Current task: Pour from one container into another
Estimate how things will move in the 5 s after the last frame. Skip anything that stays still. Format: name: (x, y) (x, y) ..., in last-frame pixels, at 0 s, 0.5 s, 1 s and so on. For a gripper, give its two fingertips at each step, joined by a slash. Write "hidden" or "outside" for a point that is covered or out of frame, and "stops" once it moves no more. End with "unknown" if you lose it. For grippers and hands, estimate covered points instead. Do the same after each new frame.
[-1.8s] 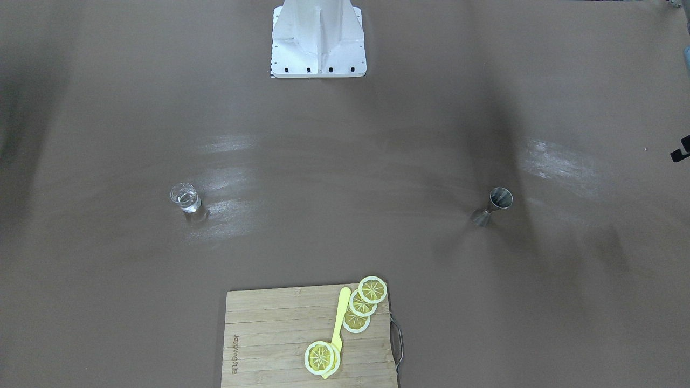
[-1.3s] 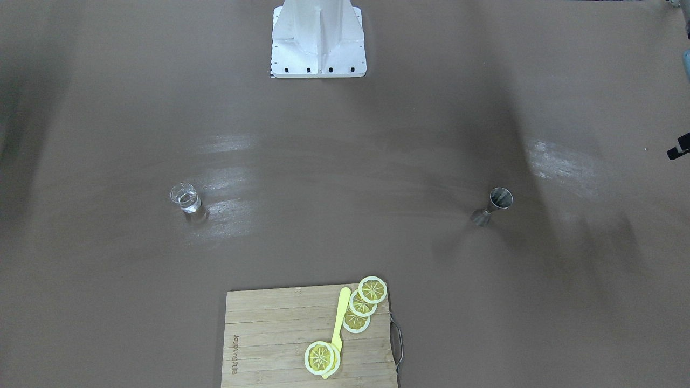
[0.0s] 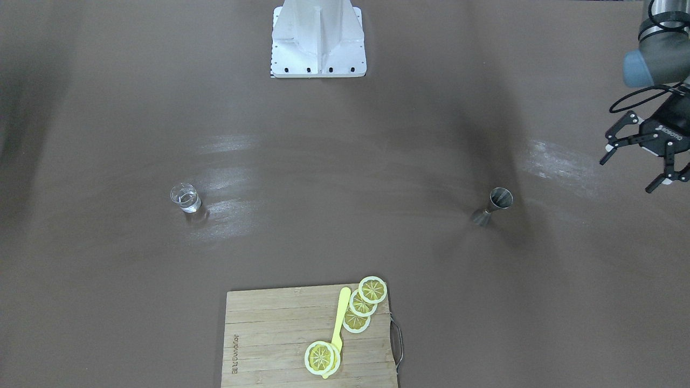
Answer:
robot's left gripper: (646, 191)/(603, 166) (579, 180)/(536, 158) (572, 173)/(528, 156) (554, 169)/(510, 157) (527, 169)/(485, 161) (514, 172)/(474, 166) (517, 180)/(477, 176) (519, 194)/(480, 195) (529, 197)/(491, 202) (520, 198)/(484, 203) (511, 202)/(478, 207)
robot's right gripper: outside outside outside (10, 170)/outside (85, 167)/(45, 191) (127, 149)/(92, 180) (151, 128)/(124, 167) (153, 125)/(130, 162) (135, 137)/(119, 171) (143, 146)/(132, 179) (153, 153)/(143, 186)

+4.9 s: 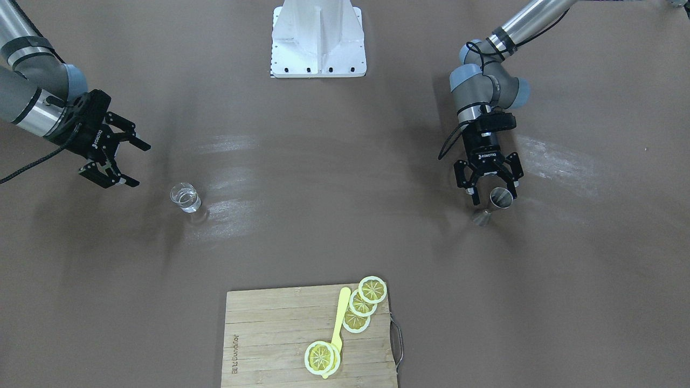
small clear glass cup: (187, 198) (187, 198) (187, 198) (187, 198) (187, 198) (187, 198) (187, 198) (187, 197) (183, 196) (167, 200) (150, 203)
steel double-cone jigger: (493, 206) (493, 206) (493, 206) (492, 207) (472, 205) (419, 196) (365, 188) (327, 180) (323, 174) (313, 171) (304, 168)
robot's left gripper: (513, 200)/(479, 205) (513, 208)/(480, 214) (508, 213)/(481, 219) (500, 218)/(489, 220) (490, 220)/(481, 222) (433, 215)/(423, 216) (365, 207)/(354, 206) (332, 198)/(322, 197) (329, 192)/(319, 191) (305, 186)/(296, 183) (297, 184)/(288, 180)
robot's right gripper: (151, 151)/(141, 184) (160, 165)/(152, 198) (169, 176)/(161, 210) (174, 172)/(169, 206) (176, 181)/(170, 216) (183, 186)/(178, 220) (186, 184)/(181, 218) (189, 183)/(186, 212) (191, 187)/(189, 205) (177, 191)/(174, 210) (157, 198)/(153, 219)

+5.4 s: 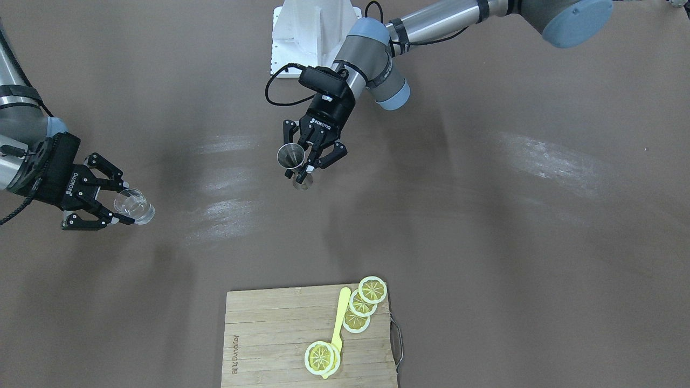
small clear glass cup: (135, 207) (143, 196) (152, 185) (169, 180) (187, 176) (206, 171) (224, 161) (242, 151) (252, 135) (258, 137) (264, 140)
steel double-cone jigger: (295, 166) (297, 166) (298, 166) (300, 166) (302, 167) (305, 167) (307, 166) stops
robot's left gripper: (297, 184)/(288, 180) (298, 184)/(289, 180) (300, 184)/(291, 180) (302, 185)/(293, 180) (302, 185)/(294, 180) (307, 185)/(299, 181) (309, 185)/(300, 180) stops
robot's right gripper: (144, 198)/(138, 220) (154, 190)/(148, 214) (163, 177)/(156, 202) (167, 165)/(159, 192) (192, 164)/(185, 191) (208, 168)/(203, 193) (226, 164)/(223, 188) (238, 144)/(238, 169) (248, 126)/(248, 149) (249, 126)/(249, 150) (261, 133)/(261, 157)

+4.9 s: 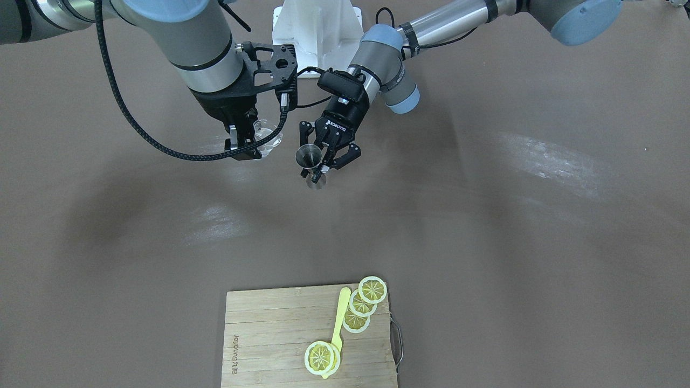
small clear glass cup: (262, 139) (271, 144) (274, 147) (277, 149) stops
robot's right gripper: (259, 132)/(259, 155) (267, 138)/(267, 162) (275, 146)/(275, 170) (274, 144)/(274, 168) (271, 141)/(270, 165) (270, 140)/(269, 164) (269, 139)/(268, 163) (273, 138)/(272, 162) stops

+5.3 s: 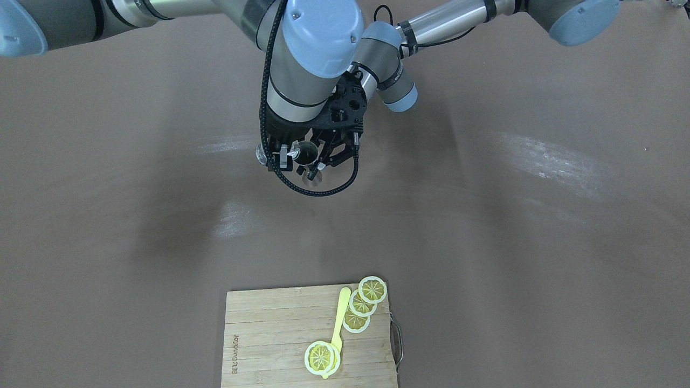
small clear glass cup: (278, 153) (275, 150) (270, 146) (250, 147) (217, 154) (187, 164) (156, 173) (129, 195) (119, 216) (125, 221) (138, 218)
steel double-cone jigger: (308, 164) (308, 164) (308, 164) (308, 164) (317, 167) (343, 174) (368, 181) (436, 191) (508, 194) (544, 190) (558, 184)
robot's left gripper: (308, 180)/(299, 176) (308, 180)/(299, 176) (308, 180)/(299, 176) (308, 181)/(299, 176) (305, 179)/(297, 174) (328, 187)/(320, 182) (367, 197)/(359, 192) (429, 208)/(420, 204) (510, 213)/(500, 210) (556, 203)/(546, 201) (563, 189)/(554, 188)
robot's right gripper: (272, 138)/(273, 162) (271, 137)/(272, 161) (269, 134)/(270, 158) (246, 137)/(246, 162) (217, 149)/(217, 173) (194, 161)/(193, 185) (161, 167)/(159, 190) (132, 184)/(128, 208) (127, 209)/(123, 232) (133, 218)/(129, 239) (155, 215)/(152, 234)

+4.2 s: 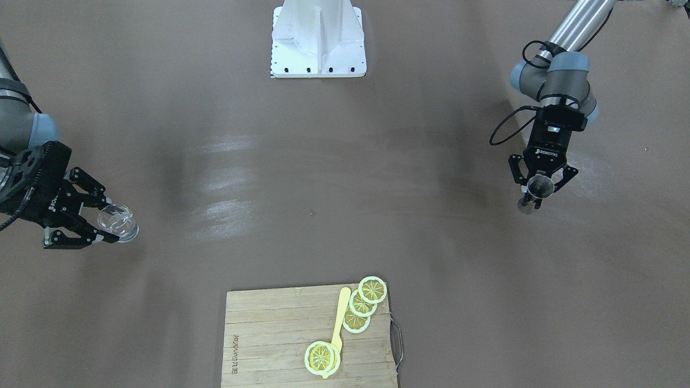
small clear glass cup: (118, 223) (130, 220) (142, 217) (146, 215) (142, 214) stops
steel double-cone jigger: (535, 194) (549, 188) (564, 181) (571, 177) (571, 175) (569, 175) (566, 179) (563, 184) (560, 188) (560, 192) (559, 194)
robot's left gripper: (533, 210)/(523, 207) (557, 196)/(548, 195) (568, 188)/(559, 188) (572, 191)/(564, 192) (570, 189)/(563, 190) (572, 186)/(564, 188) (563, 192)/(556, 194) (563, 195)/(555, 197) (567, 200)/(560, 202) (565, 202)/(558, 204) (570, 198)/(549, 204)
robot's right gripper: (127, 215)/(123, 237) (141, 216)/(138, 236) (160, 213)/(156, 232) (149, 204)/(145, 223) (145, 206)/(141, 224) (145, 206)/(142, 224) (143, 198)/(136, 231) (146, 197)/(138, 232) (142, 193)/(132, 231) (126, 201)/(102, 241) (56, 253)/(14, 280)

